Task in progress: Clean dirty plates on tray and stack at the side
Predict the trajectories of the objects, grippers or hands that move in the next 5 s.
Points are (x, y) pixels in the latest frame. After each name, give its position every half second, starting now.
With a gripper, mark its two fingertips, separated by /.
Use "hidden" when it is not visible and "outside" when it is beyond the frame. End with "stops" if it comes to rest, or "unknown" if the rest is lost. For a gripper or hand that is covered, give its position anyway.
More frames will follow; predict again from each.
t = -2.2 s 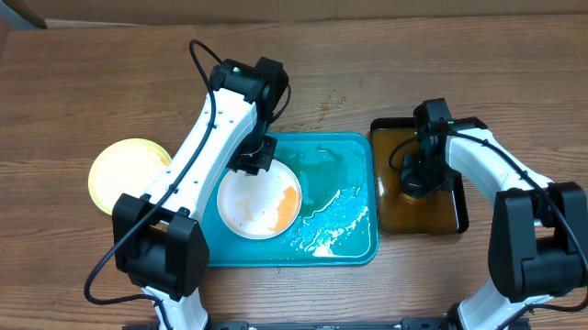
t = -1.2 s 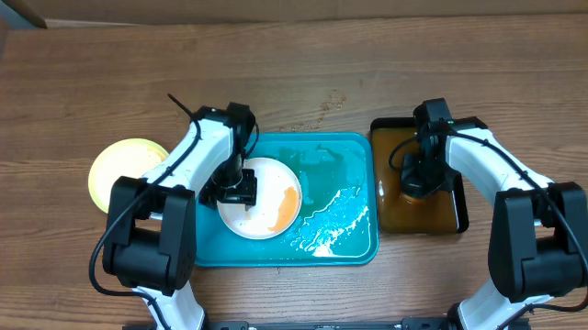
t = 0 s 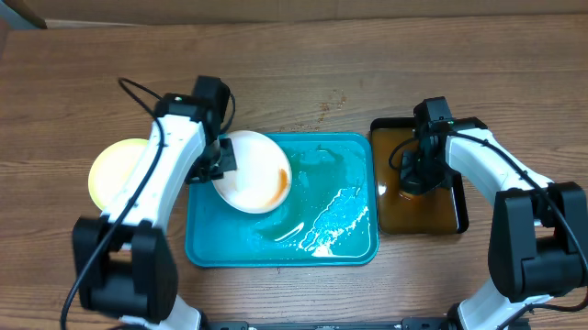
white plate: (252, 171) (221, 154) (209, 152) (203, 131) (205, 123) (227, 119) (239, 119) stops
black tub of brown water: (419, 176) (419, 176) (419, 176) (418, 174) (418, 173) (418, 173) (416, 165) (415, 160) (414, 154) (416, 158) (419, 169)
robot's left gripper: (208, 176)/(208, 176) (174, 157)/(174, 157) (173, 146)/(173, 146) (168, 137)/(169, 137) (180, 121)/(180, 121) (205, 116)/(205, 116) (210, 117)/(210, 117) stops
robot's right gripper: (414, 185)/(415, 186) (408, 181)/(409, 181) (413, 176)/(413, 176) (407, 187)/(408, 187) (407, 185)/(407, 185) (407, 185)/(407, 185) (406, 178)/(406, 178) (416, 191)/(418, 191) (412, 181)/(415, 181) (424, 213)/(424, 213) (407, 188)/(432, 191)

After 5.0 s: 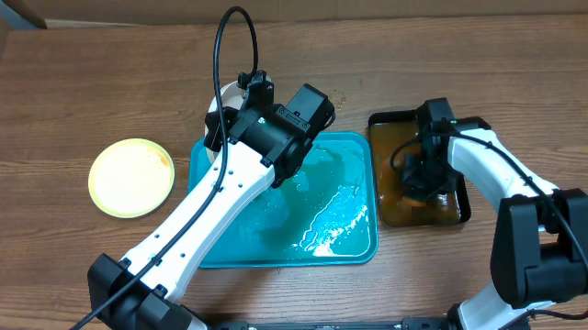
white plate: (239, 122) (223, 127) (165, 146) (124, 145) (130, 179) stops
robot's left gripper: (208, 120)/(209, 120) (200, 120)/(201, 120) (120, 144)/(120, 144) (75, 160)/(76, 160) (66, 185)/(104, 159) (126, 162)/(168, 140) (149, 187)/(194, 171) (145, 195)/(199, 193) (147, 201)/(200, 198) stops
robot's right gripper: (410, 188)/(429, 191) (408, 171)/(440, 175) (414, 164)/(451, 168) (416, 167)/(453, 170) (415, 166)/(453, 169) (397, 130)/(444, 130) (408, 152)/(457, 153) (428, 185)/(481, 184) (429, 186)/(481, 185) (432, 187)/(485, 186) (447, 179)/(502, 178)

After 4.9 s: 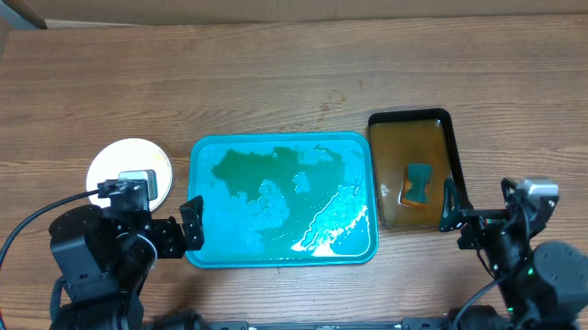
robot's left gripper: (147, 201)/(200, 198) (147, 201)/(201, 199) (147, 201)/(201, 199) (147, 201)/(201, 199) (155, 201)/(208, 202) (175, 197)/(225, 206) (175, 183)/(225, 192) (176, 192)/(223, 195) stops
robot's right gripper: (447, 183)/(502, 182) (441, 179)/(493, 174) (421, 191)/(471, 182) stops

